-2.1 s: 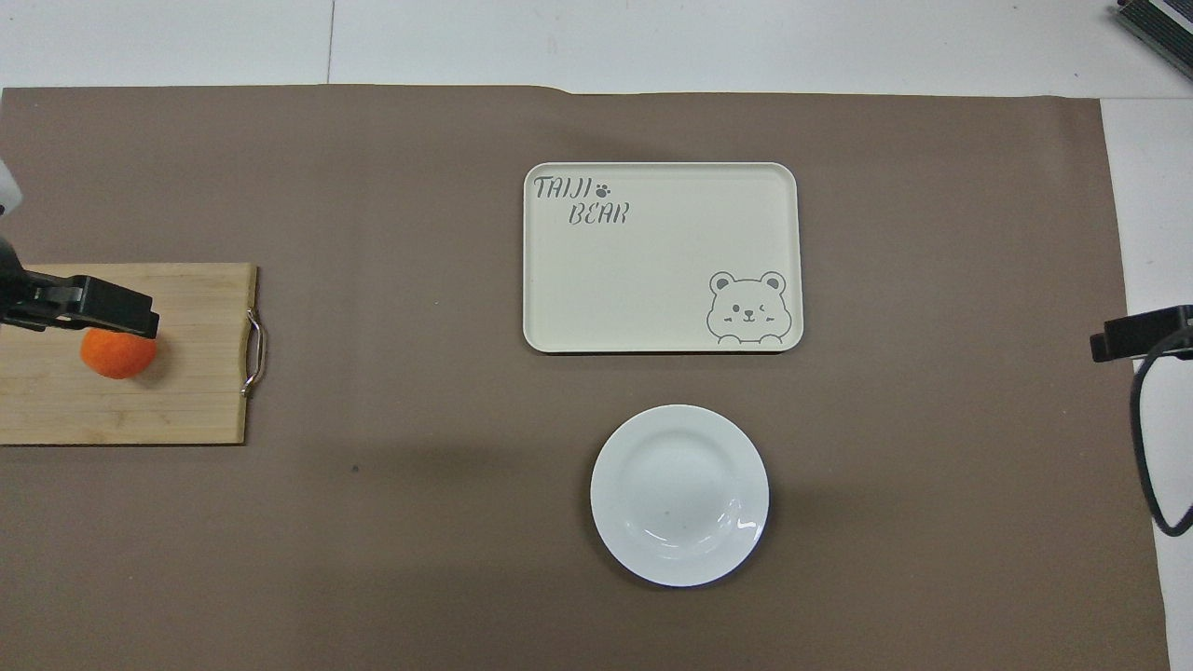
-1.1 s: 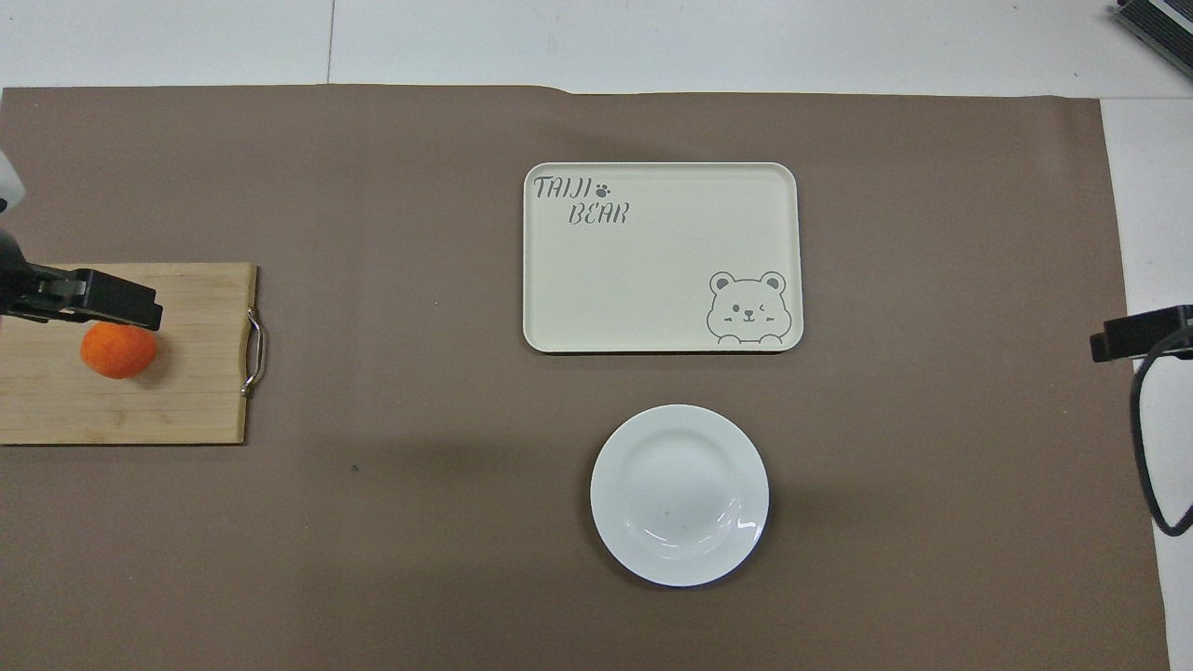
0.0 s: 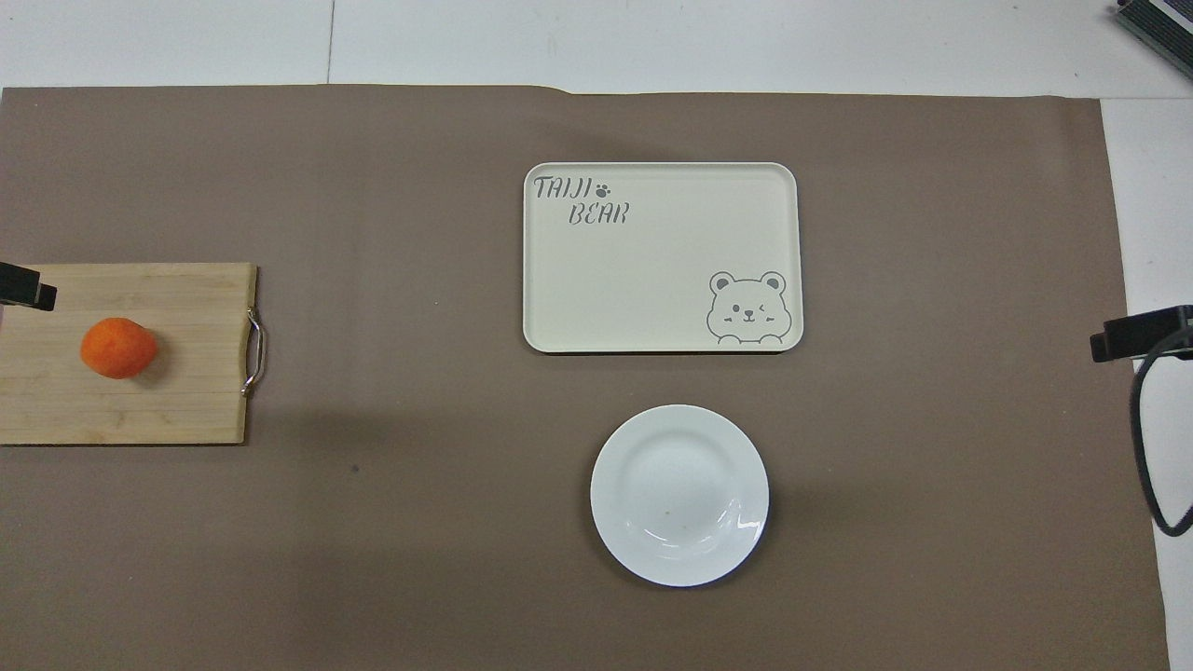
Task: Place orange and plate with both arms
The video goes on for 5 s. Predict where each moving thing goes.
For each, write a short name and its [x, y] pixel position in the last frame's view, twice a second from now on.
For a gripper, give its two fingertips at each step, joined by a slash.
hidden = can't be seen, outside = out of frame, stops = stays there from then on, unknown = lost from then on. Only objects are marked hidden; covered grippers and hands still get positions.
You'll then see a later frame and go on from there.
orange: [117, 347] [117, 347] [117, 347] [117, 347] [117, 347] [106, 339] [90, 327] [94, 314] [151, 295] [275, 311] [447, 356]
left gripper: [54, 298]/[39, 283] [64, 286]/[50, 274] [92, 299]/[81, 290] [120, 322]/[112, 317] [145, 345]/[139, 344] [144, 346]/[139, 345] [132, 336]/[128, 334] [141, 321]/[139, 314] [204, 296]/[208, 279] [325, 312]/[337, 298] [497, 352]/[516, 345]

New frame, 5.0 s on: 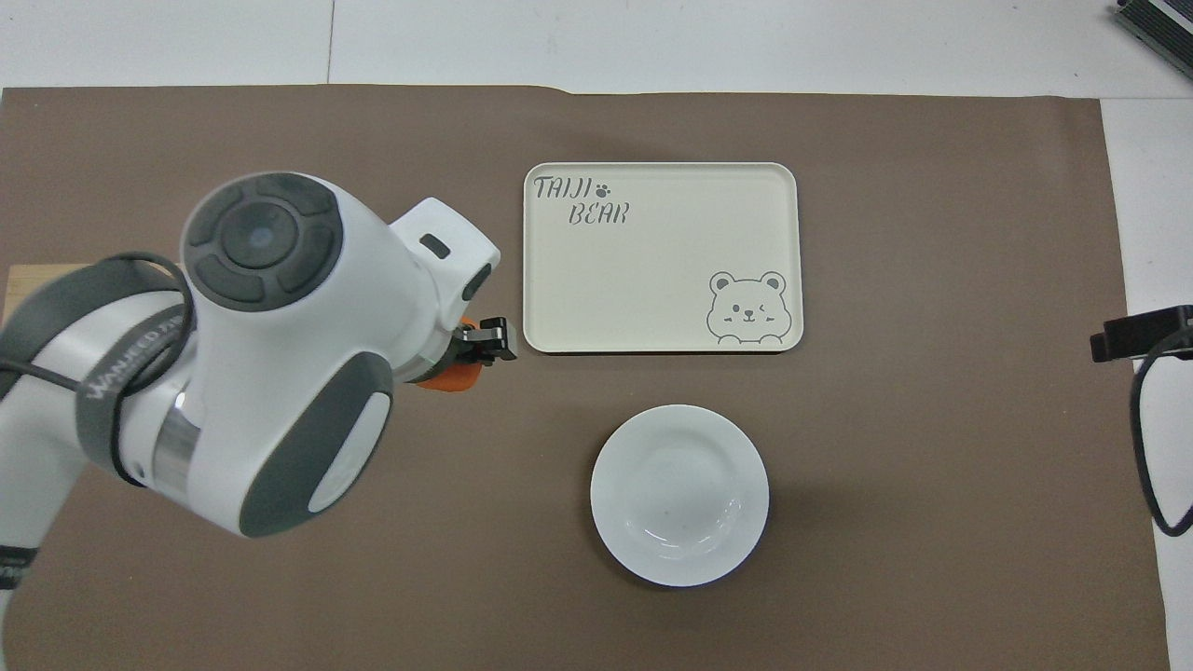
orange: [444, 354] [595, 440] [647, 478] [668, 495] stops
left gripper: [494, 350]/[513, 343] [640, 438]/[657, 429] [683, 472]/[698, 461] [699, 490]/[714, 479] [699, 495]/[710, 486] [694, 480]/[706, 470] [643, 419]/[656, 410] [544, 343]/[557, 337] [444, 308]/[458, 302] [294, 273]/[304, 266] [234, 252]/[238, 240]
right gripper: [1092, 349]/[1105, 334] [1092, 349]/[1105, 334] [1092, 349]/[1105, 334] [1092, 349]/[1105, 334] [1092, 349]/[1105, 334] [1085, 350]/[1097, 335] [1031, 358]/[1042, 344] [940, 374]/[950, 361] [865, 403]/[872, 394] [758, 454]/[759, 452] [755, 485]/[755, 483]

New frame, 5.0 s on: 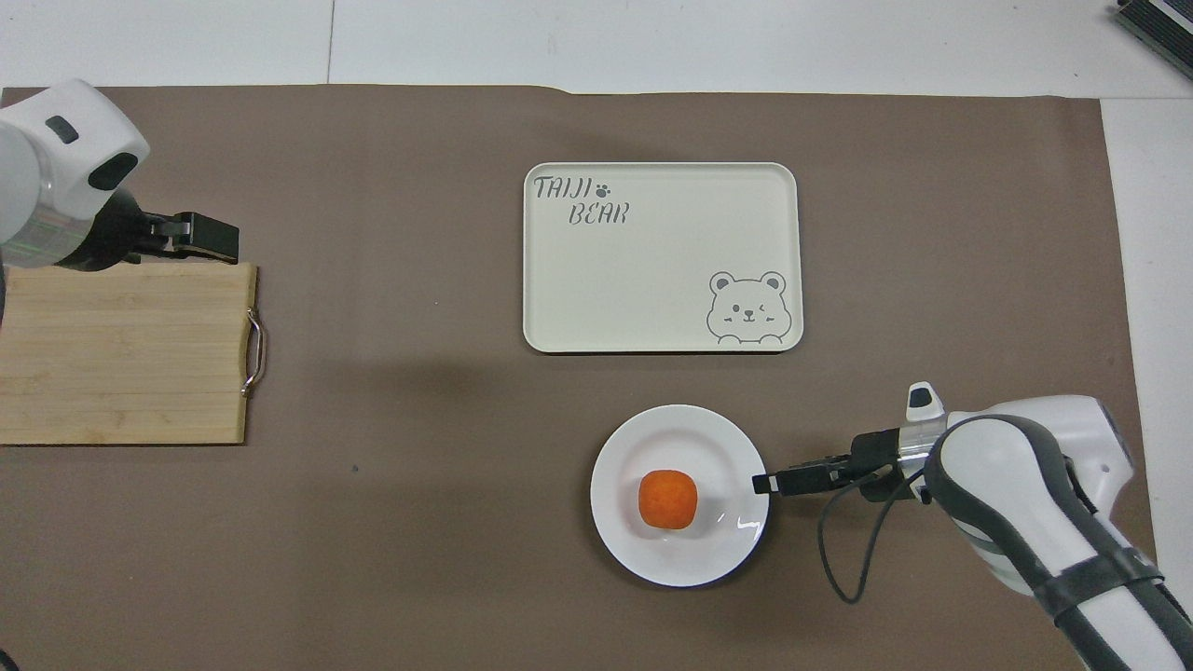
orange: [667, 498] [667, 498] [667, 498] [667, 498] [659, 499] [642, 480] [634, 445] [639, 400] [634, 344] [635, 269] [631, 220]
white round plate: [678, 494] [678, 494] [678, 494] [678, 494] [670, 494] [661, 492] [661, 481] [666, 436] [667, 377] [665, 304] [662, 253]
left gripper: [235, 252]/[239, 240] [208, 255]/[208, 242] [212, 255]/[212, 242] [194, 262]/[192, 247] [163, 283]/[159, 266] [147, 296]/[141, 280] stops
right gripper: [755, 485]/[755, 483] [750, 501]/[748, 501] [747, 503]/[744, 503] [733, 500]/[728, 500] [727, 497]/[720, 497] [730, 494]/[722, 494] [734, 481]/[727, 481] [742, 433]/[734, 433] [743, 378]/[735, 377] [740, 310]/[733, 308] [734, 262]/[727, 259]

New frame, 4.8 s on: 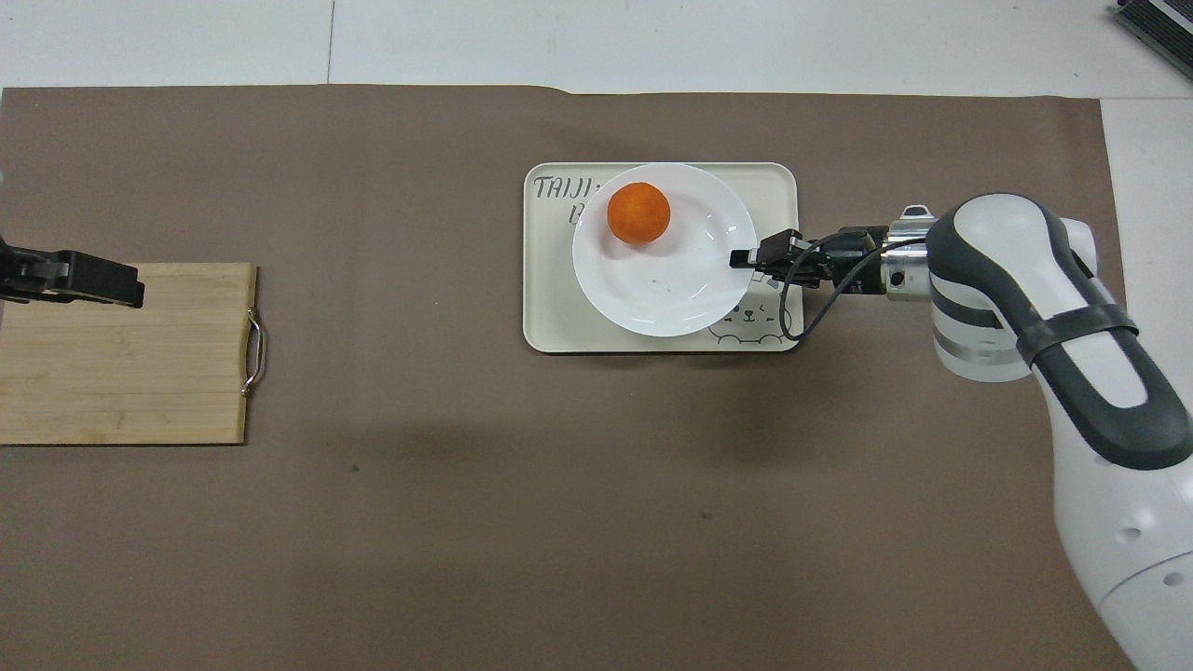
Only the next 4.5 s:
orange: [638, 213] [625, 228] [629, 231] [636, 231] [644, 231] [663, 230] [673, 229] stops
right gripper: [738, 261]/[731, 257] [731, 263]/[723, 261] [732, 265]/[725, 263] [729, 267]/[721, 265] [743, 272]/[733, 263] [810, 290]/[812, 276] [886, 309]/[892, 295] [970, 330]/[977, 316] [1043, 344]/[1058, 328] [1073, 352]/[1090, 335]

